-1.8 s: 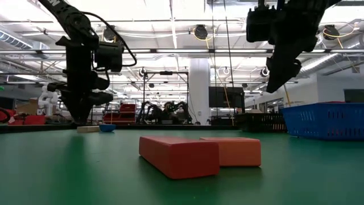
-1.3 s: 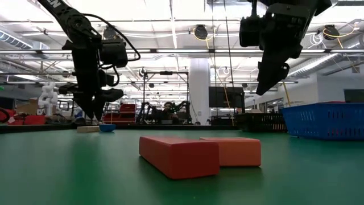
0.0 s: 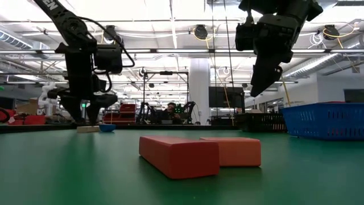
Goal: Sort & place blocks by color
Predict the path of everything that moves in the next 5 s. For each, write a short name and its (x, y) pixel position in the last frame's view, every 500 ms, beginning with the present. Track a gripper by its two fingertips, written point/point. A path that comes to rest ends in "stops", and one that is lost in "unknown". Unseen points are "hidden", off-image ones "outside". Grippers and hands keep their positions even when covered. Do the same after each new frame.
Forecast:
plain wooden block: (88, 129) (88, 129) (89, 129) (100, 115) (118, 96) (155, 65) (156, 67) (157, 71) (158, 74) (173, 75) (209, 71)
robot's left gripper: (81, 123)/(93, 125) (83, 126)/(96, 127) (81, 133)/(90, 135) (83, 129)/(90, 130) (119, 102)/(125, 101) (147, 70)/(150, 66) (148, 72)/(151, 69) (148, 79)/(151, 77) (148, 78)/(150, 77) (146, 76)/(153, 74) (133, 90)/(142, 89)
robot's right gripper: (252, 84)/(253, 95) (252, 84)/(253, 95) (252, 84)/(253, 95) (250, 84)/(253, 95) (210, 59)/(220, 78) (191, 40)/(197, 60) (177, 43)/(182, 64) (166, 55)/(171, 76) (166, 65)/(168, 73) (174, 75)/(175, 79) (209, 66)/(210, 68)

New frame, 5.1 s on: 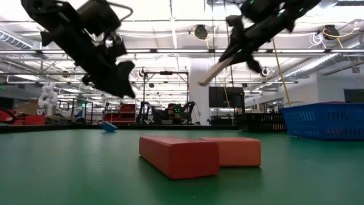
plain wooden block: (217, 70) (255, 90) (264, 99) (271, 106) (271, 109) (271, 111) stops
blue half-round block: (110, 127) (107, 128) (105, 128) (107, 128) (106, 128) (106, 128) (107, 128) (111, 127) (140, 97) (154, 82) (161, 71)
robot's left gripper: (126, 96)/(136, 96) (110, 106)/(123, 107) (109, 109)/(122, 109) (106, 113)/(120, 112) (97, 121)/(112, 118) (101, 119)/(116, 115) (107, 131)/(122, 128) (110, 131)/(119, 130) (146, 108)/(153, 103) (167, 74)/(171, 69) (176, 52)/(179, 48)
robot's right gripper: (218, 62)/(219, 64) (254, 78)/(256, 79) (261, 89)/(264, 88) (260, 92)/(269, 90) (257, 91)/(267, 89) (251, 89)/(261, 90) (250, 89)/(261, 89) (248, 88)/(258, 89) (225, 70)/(236, 80) (204, 34)/(211, 55) (173, 35)/(180, 60)

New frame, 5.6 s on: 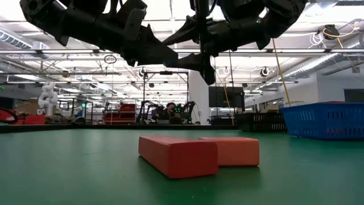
blue half-round block: (171, 59) (174, 59) (188, 56) (231, 43) hidden hidden hidden hidden hidden hidden hidden
long red block: (178, 156) (178, 156) (178, 156) (178, 156) (178, 156) (178, 156) (178, 156) (178, 156) (178, 156) (184, 156) (189, 161)
robot's left gripper: (174, 57)/(178, 53) (174, 58)/(178, 54) (173, 56)/(177, 50) (170, 63)/(175, 59) (165, 77)/(169, 74) (159, 87)/(156, 83) (139, 71)/(119, 62) (153, 79)/(126, 72) (175, 111)/(142, 113) (179, 138)/(143, 144) (152, 164)/(125, 168)
robot's right gripper: (162, 47)/(167, 65) (163, 55)/(165, 61) (177, 59)/(179, 65) (235, 34)/(238, 41) outside outside outside outside outside/(361, 13) outside/(326, 25) outside/(324, 26)

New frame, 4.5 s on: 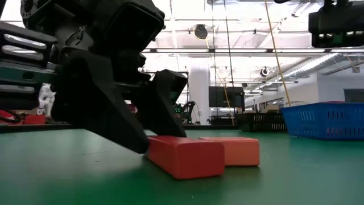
long red block: (184, 156) (189, 161) (151, 163) (151, 163) (151, 162) (151, 162) (151, 162) (153, 163) (150, 159) (156, 129) (171, 87)
orange block: (230, 152) (232, 154) (249, 153) stops
robot's left gripper: (179, 138)/(143, 144) (152, 164)/(125, 168) (145, 151)/(124, 153) (170, 120)/(166, 110) (193, 71)/(196, 54) (161, 71)/(170, 55) (149, 112)/(194, 46) (165, 147)/(227, 121) (157, 163)/(176, 172) (166, 157)/(174, 163) (187, 93)/(194, 93)
robot's right gripper: outside/(326, 25) outside/(324, 26) outside/(324, 26) outside/(323, 24) outside/(323, 24) outside/(323, 24) outside/(323, 23) outside/(322, 22) outside/(317, 11) outside/(316, 10) outside/(292, 16)

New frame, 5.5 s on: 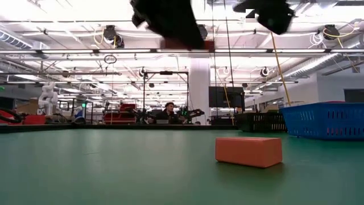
long red block: (187, 44) (179, 14) hidden hidden hidden hidden (203, 13) (261, 44) (320, 75) (338, 105) (339, 115)
robot's left gripper: (194, 50)/(200, 49) (189, 5)/outside (181, 7)/(186, 3) outside outside outside outside (185, 3)/outside (182, 7)/outside (183, 8)/outside (189, 18)/(202, 2)
robot's right gripper: outside/(236, 10) outside outside outside/(203, 22) outside/(183, 12) outside (201, 32)/(202, 37) (277, 57)/(279, 60) (318, 78)/(322, 80) (331, 83)/(343, 91) (304, 49)/(314, 67)

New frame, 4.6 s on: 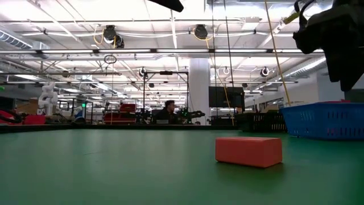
orange block: (249, 152) (249, 152) (249, 152) (249, 152) (249, 152) (246, 151) (235, 131) (212, 86) (195, 49) hidden hidden
robot's left gripper: (182, 8)/outside (191, 33)/(202, 18) (205, 56)/(210, 46) (212, 61)/(208, 44) (224, 90)/(214, 87) (248, 144)/(241, 160) (249, 146)/(249, 153) (261, 128)/(263, 128) (176, 51)/(172, 39) (10, 11)/outside outside
robot's right gripper: (334, 81)/(346, 89) (288, 29)/(295, 52) outside outside stops

